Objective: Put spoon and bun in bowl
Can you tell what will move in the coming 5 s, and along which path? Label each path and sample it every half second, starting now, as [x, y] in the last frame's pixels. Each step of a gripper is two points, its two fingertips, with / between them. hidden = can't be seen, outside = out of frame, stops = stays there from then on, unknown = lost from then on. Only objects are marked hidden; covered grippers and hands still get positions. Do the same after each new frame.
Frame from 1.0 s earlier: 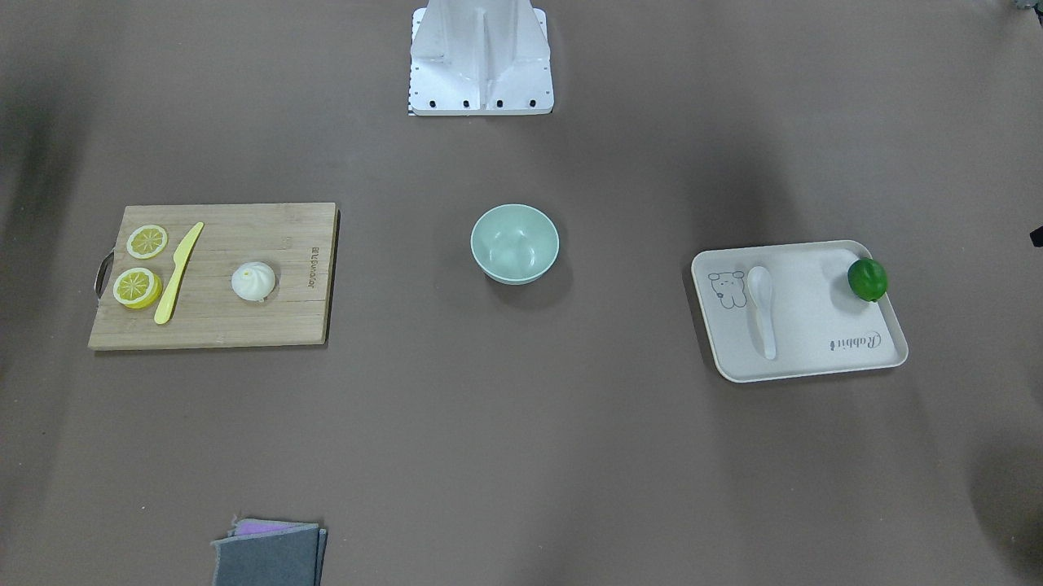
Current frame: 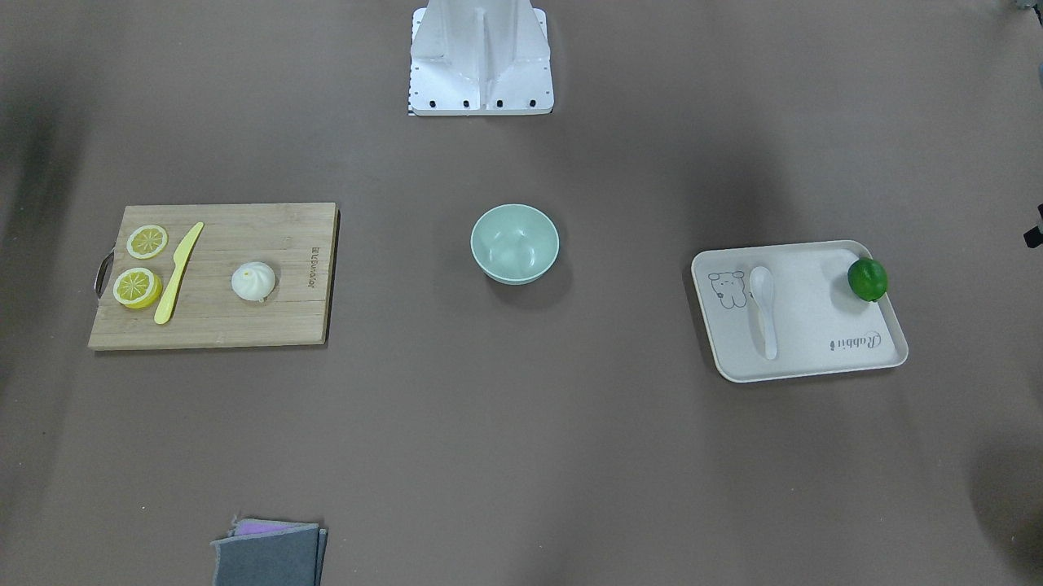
white spoon: [763, 309] [763, 309] [763, 309] [763, 309] [763, 309] [763, 309] [763, 309] [762, 309] [754, 310] [721, 306] [646, 291]
robot's left gripper: outside/[1030, 243] outside/[1027, 242] outside/[1027, 242] outside/[1026, 241] outside/[999, 239] [916, 276]/[859, 262] [831, 316]/[781, 306] [795, 321]/[751, 312] [767, 318]/[754, 315] [707, 305]/[696, 301] [554, 253]/[543, 249]
robot's right gripper: outside outside outside outside outside [33, 270]/outside [173, 281]/[115, 290] [231, 273]/[173, 284] [237, 272]/[183, 283] [247, 271]/[199, 281] [265, 270]/[216, 280]

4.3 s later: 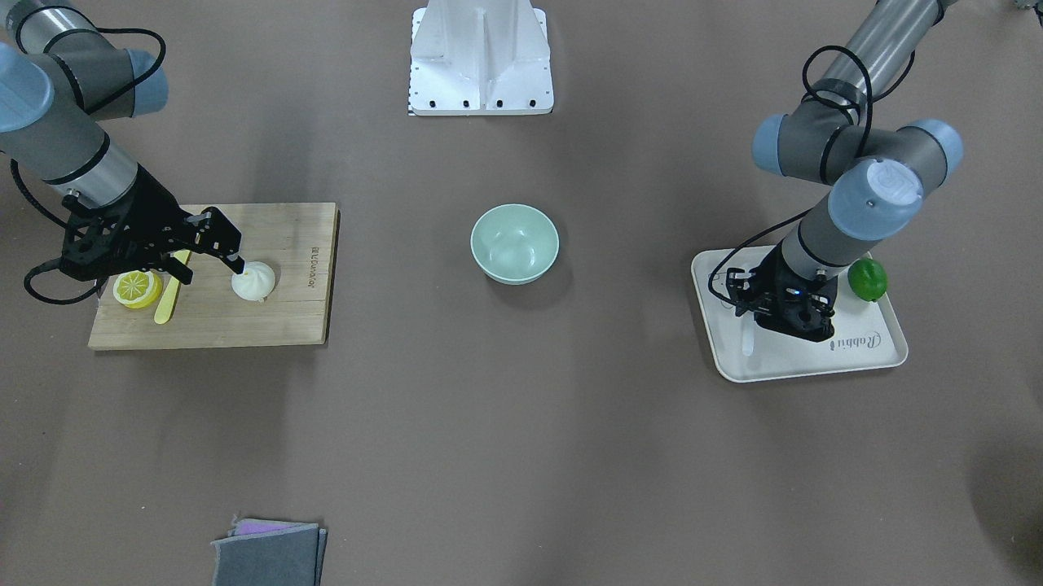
white spoon: [748, 311] [672, 296] [596, 281] [520, 266] [515, 265] stops
white bun: [253, 282] [253, 282] [253, 282] [253, 282] [326, 268] [406, 252] [476, 239] [491, 234] [506, 230] stops
robot's left gripper: [745, 315]/[734, 311] [598, 270]/[587, 266] [525, 241]/[514, 237] [529, 261]/[504, 252] [548, 271]/[495, 249] [667, 285]/[610, 261] [824, 294]/[769, 267] [852, 293]/[798, 268] [927, 292]/[871, 268] [1021, 267]/[959, 245] [1032, 253]/[972, 234]
robot's right gripper: [242, 271]/[193, 282] [259, 270]/[208, 280] [271, 269]/[222, 279] [275, 269]/[226, 279] [267, 278]/[248, 281] [351, 274]/[343, 275] [489, 231]/[484, 232] [533, 240]/[507, 241] [389, 254]/[330, 258] [144, 288]/[74, 298] outside

